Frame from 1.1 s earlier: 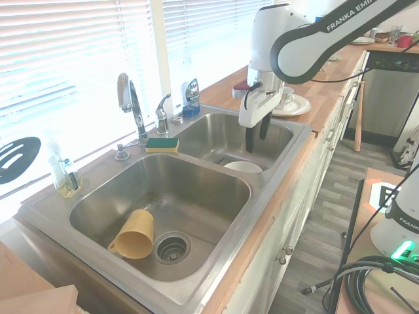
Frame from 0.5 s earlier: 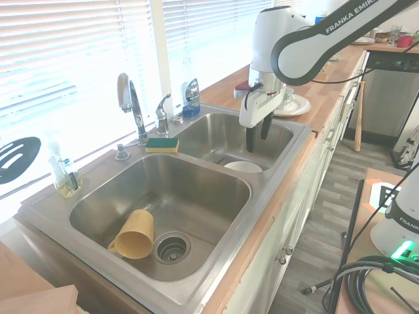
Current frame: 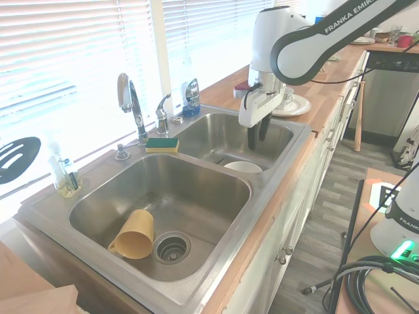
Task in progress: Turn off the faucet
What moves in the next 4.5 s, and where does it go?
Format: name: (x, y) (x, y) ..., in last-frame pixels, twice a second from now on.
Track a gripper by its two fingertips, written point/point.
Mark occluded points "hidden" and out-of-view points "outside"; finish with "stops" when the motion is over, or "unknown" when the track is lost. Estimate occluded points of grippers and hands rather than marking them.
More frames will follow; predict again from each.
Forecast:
robot gripper: (252, 150)/(262, 141) (232, 135)/(238, 129) (212, 119)/(214, 117) (185, 102)/(186, 101) (166, 94)/(168, 92) (162, 100)/(163, 99) (164, 101)/(165, 99) (176, 109)/(177, 108) (188, 118)/(190, 117) (196, 123)/(197, 122)

